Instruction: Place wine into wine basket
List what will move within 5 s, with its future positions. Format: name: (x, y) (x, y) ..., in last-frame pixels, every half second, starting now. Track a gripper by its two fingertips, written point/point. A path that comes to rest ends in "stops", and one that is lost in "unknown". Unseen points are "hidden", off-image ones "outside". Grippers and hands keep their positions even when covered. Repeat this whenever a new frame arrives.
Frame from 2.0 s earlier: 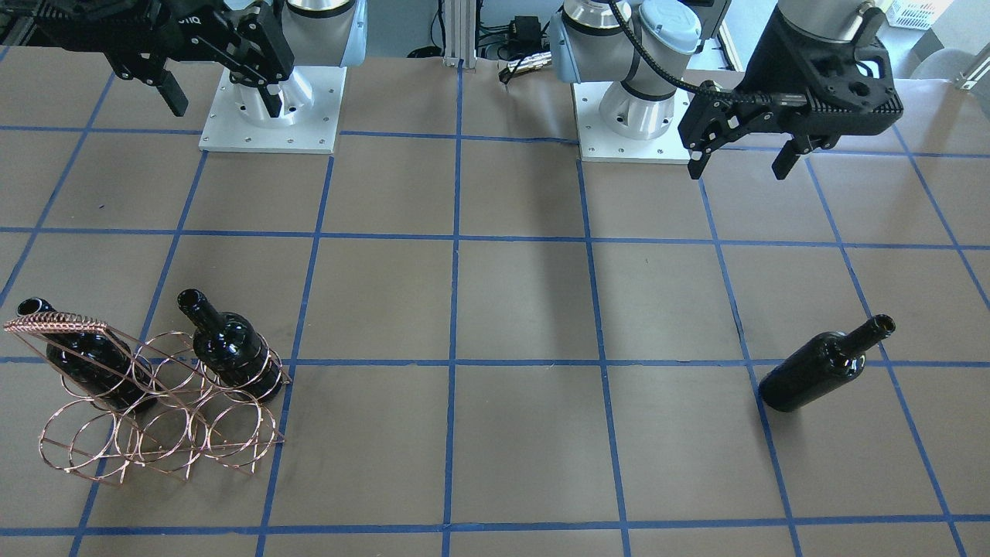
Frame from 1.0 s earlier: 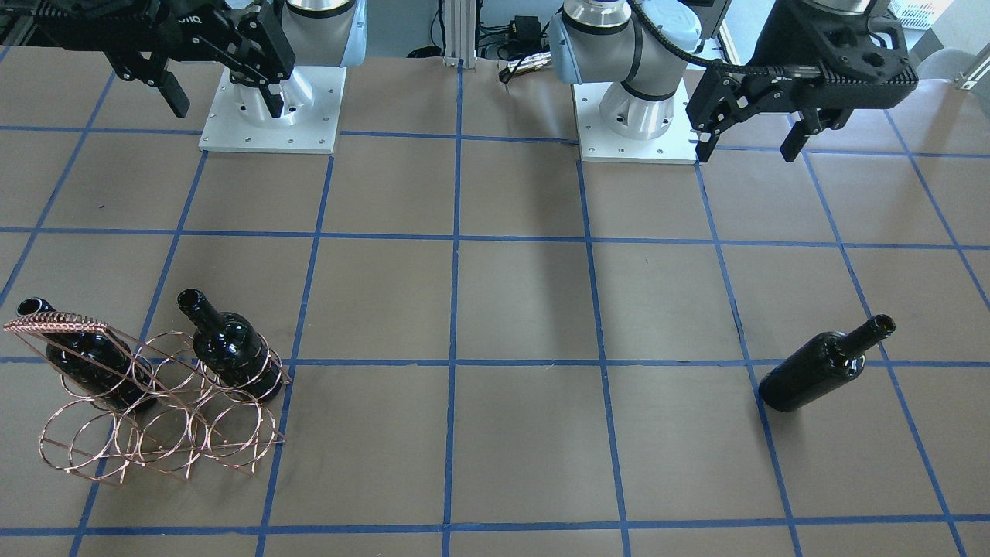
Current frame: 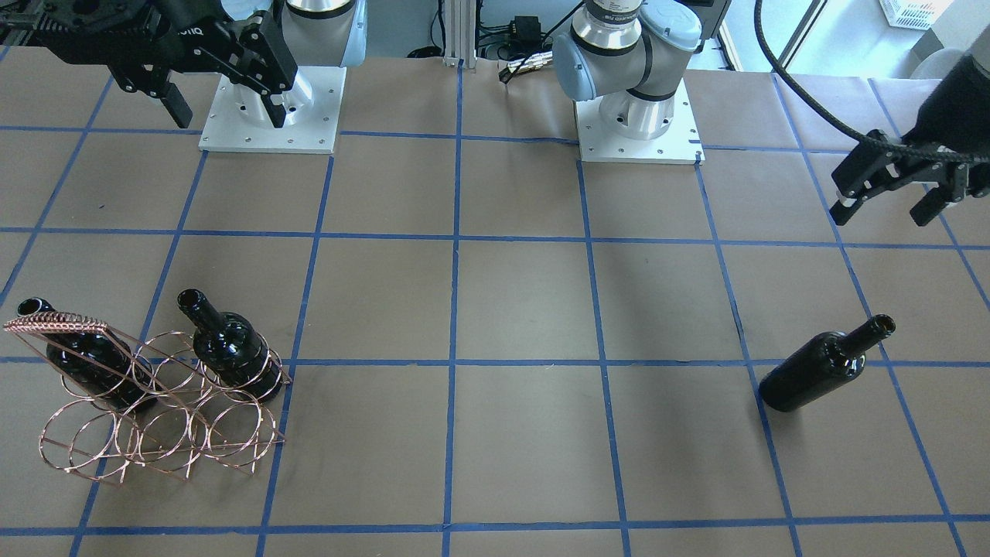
dark wine bottle: (820, 367) (820, 367) (820, 367) (820, 367) (819, 366) (819, 365) (818, 364) (736, 339) (635, 307) (548, 279) (502, 258)
robot's left gripper: (912, 221)/(837, 221) (930, 306)/(862, 306) (893, 349)/(842, 350) (883, 353)/(839, 353) (882, 346)/(840, 346) (869, 337)/(848, 337) (870, 333)/(848, 334) (817, 315)/(794, 315) (686, 283)/(662, 282) (562, 238)/(539, 237) (503, 220)/(481, 219)

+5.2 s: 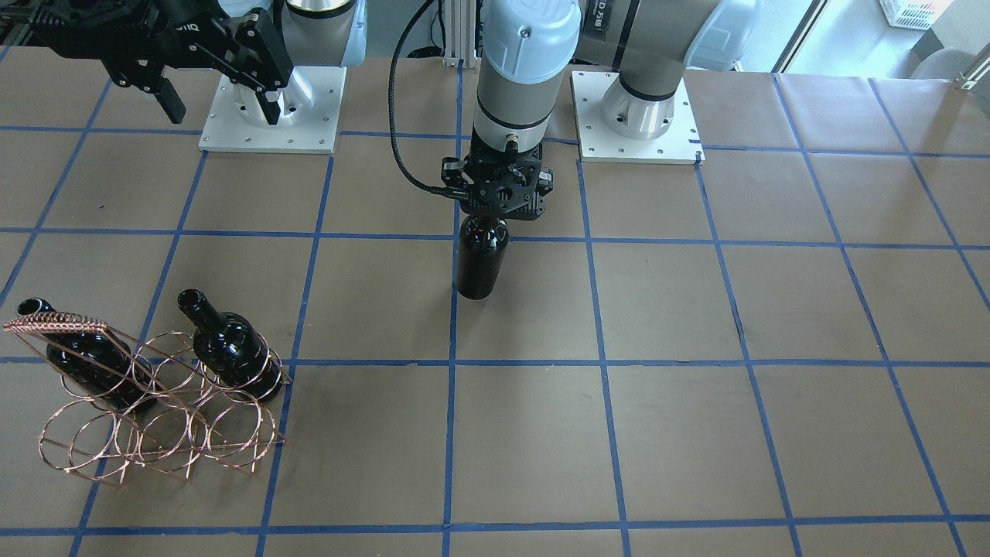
robot's left gripper: (500, 216)/(478, 214) (501, 204)/(480, 202) (501, 203)/(480, 201) (502, 202)/(481, 200) (503, 205)/(482, 202) (505, 206)/(480, 203) (540, 195)/(475, 188) (669, 210)/(592, 211) (863, 224)/(787, 228) (914, 216)/(841, 223) (902, 219)/(829, 224)
robot's right gripper: (273, 124)/(184, 122) (273, 124)/(185, 122) (274, 123)/(186, 121) (274, 123)/(186, 121) (274, 122)/(186, 121) (272, 124)/(189, 122) (274, 122)/(187, 121) (280, 126)/(193, 123) (392, 161)/(312, 158) (498, 196)/(429, 192) (509, 205)/(448, 201)

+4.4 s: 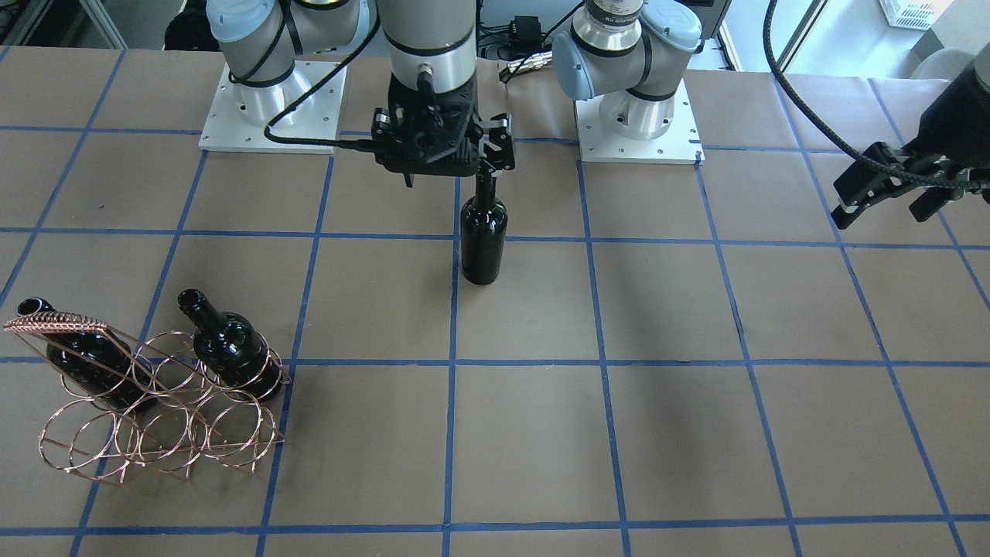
dark wine bottle: (483, 235) (483, 235) (483, 235) (483, 235) (484, 236) (485, 237) (485, 238) (400, 219) (292, 201) (183, 226) (164, 261)
robot's left gripper: (911, 216)/(839, 224) (905, 219)/(833, 224) (898, 220)/(826, 224) (891, 219)/(819, 223) (866, 216)/(792, 219) (832, 208)/(757, 212) (817, 204)/(742, 208) (810, 202)/(736, 205) (811, 197)/(736, 200) (807, 198)/(732, 200) (782, 194)/(707, 195)
robot's right gripper: (482, 187)/(410, 183) (508, 205)/(445, 200) (511, 208)/(457, 206) (505, 201)/(461, 201) (504, 197)/(465, 198) (504, 192)/(476, 193) (499, 193)/(478, 195) (443, 160)/(419, 162) (289, 143)/(261, 143) (164, 162)/(134, 162) (124, 217)/(93, 216)

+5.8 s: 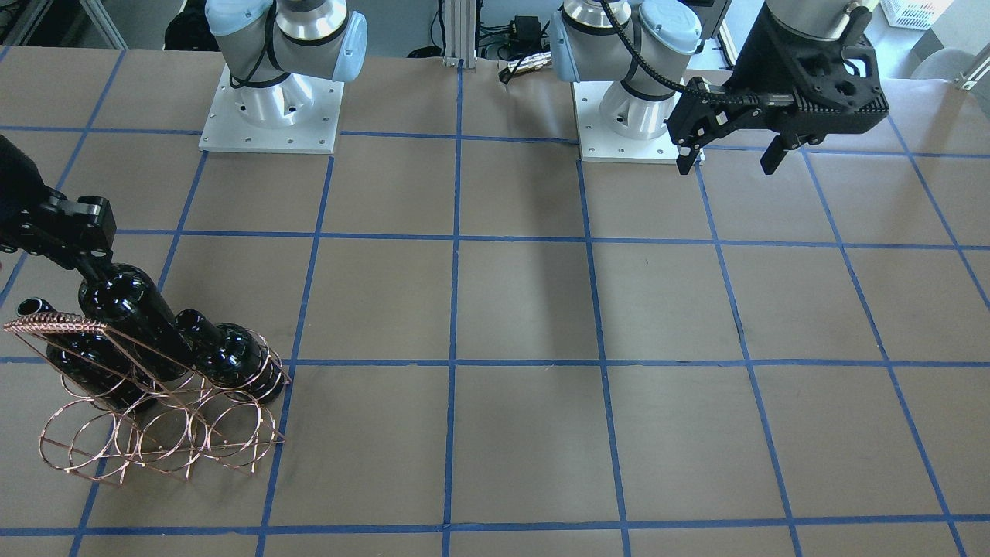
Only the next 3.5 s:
dark wine bottle: (136, 316) (141, 330) (146, 344) (152, 347) stops
robot's right gripper: (104, 262)/(72, 262) (103, 270)/(73, 270) (113, 308)/(84, 308) (123, 320)/(95, 320) (124, 304)/(69, 304) (127, 196)/(32, 194) (227, 151)/(133, 147) (248, 188)/(155, 184)

